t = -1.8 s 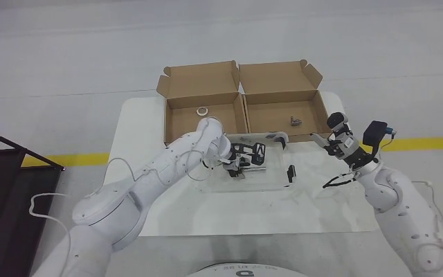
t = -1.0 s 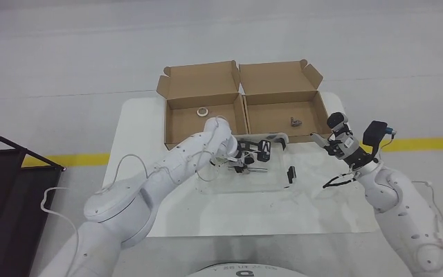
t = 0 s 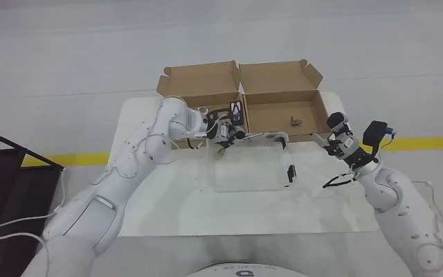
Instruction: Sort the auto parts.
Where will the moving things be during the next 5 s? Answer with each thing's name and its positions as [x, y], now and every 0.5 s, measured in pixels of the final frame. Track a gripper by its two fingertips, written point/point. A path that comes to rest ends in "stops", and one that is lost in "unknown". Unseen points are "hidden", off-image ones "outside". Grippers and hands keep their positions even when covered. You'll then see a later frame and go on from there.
silver metal rod: [244, 138] [240, 133] [237, 127] [235, 122] [235, 116] [240, 122] [244, 126] [247, 129] [248, 131] stops
robot's left gripper: [244, 138]/[244, 139] [240, 131]/[240, 132] [240, 132]/[240, 133] [233, 114]/[232, 114] [238, 116]/[238, 115] [241, 122]/[241, 122] [245, 125]/[245, 125] [248, 128]/[248, 128] [250, 130]/[250, 130] stops
robot's right gripper: [311, 137]/[332, 114] [311, 137]/[332, 114] [311, 137]/[332, 114] [311, 137]/[332, 114] [301, 147]/[310, 121] [293, 149]/[291, 124] [283, 108]/[275, 106] [265, 115]/[258, 114] [254, 120]/[249, 118] stops

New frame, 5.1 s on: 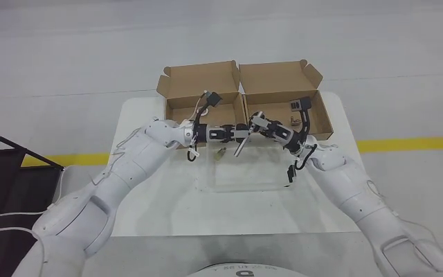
silver metal rod: [248, 134] [251, 133] [265, 127] [285, 119] [305, 110] [307, 110] [304, 111] [299, 114] [298, 109] [295, 103] [295, 102]
robot's left gripper: [249, 133]/[249, 133] [250, 134]/[250, 134] [249, 131]/[250, 133] [243, 126]/[243, 128] [242, 127]/[242, 130] [241, 125]/[242, 128] [240, 124]/[241, 127] [240, 124]/[242, 127] [240, 124]/[241, 127] [240, 124]/[241, 127] [243, 127]/[258, 141]
robot's right gripper: [253, 117]/[252, 117] [255, 116]/[254, 116] [263, 109]/[262, 109] [303, 90]/[302, 91] [323, 91]/[323, 92] [309, 99]/[310, 100] [308, 99]/[309, 100] [305, 98]/[310, 104] [324, 96]/[329, 104] [332, 121]/[325, 102] [336, 120]/[328, 100]

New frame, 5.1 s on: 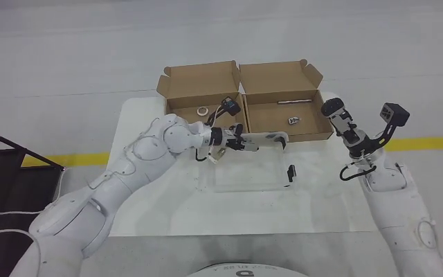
robot's left gripper: [240, 129]/[258, 148] [242, 134]/[260, 156] [232, 140]/[252, 164] [226, 143]/[245, 168] [228, 144]/[247, 170] [226, 143]/[246, 169] [219, 144]/[239, 168] [225, 148]/[243, 173] [224, 148]/[242, 175] [223, 156]/[235, 177] [230, 158]/[237, 173]

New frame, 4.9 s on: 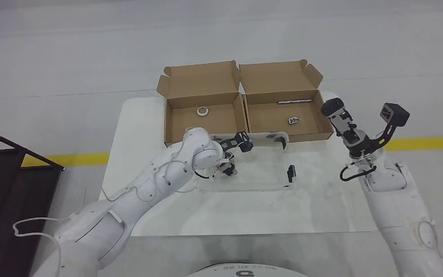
small brass fitting: hidden hidden hidden hidden [191, 101] [194, 100] [198, 99] [211, 103] [204, 107] hidden hidden
robot's left gripper: [228, 158]/[237, 174] [234, 158]/[239, 168] [243, 144]/[247, 152] [238, 122]/[234, 121] [202, 102]/[186, 94] [212, 102]/[208, 100] [204, 100]/[203, 102] [213, 100]/[222, 104] [201, 105]/[211, 107] [194, 111]/[204, 112] [186, 108]/[212, 109]

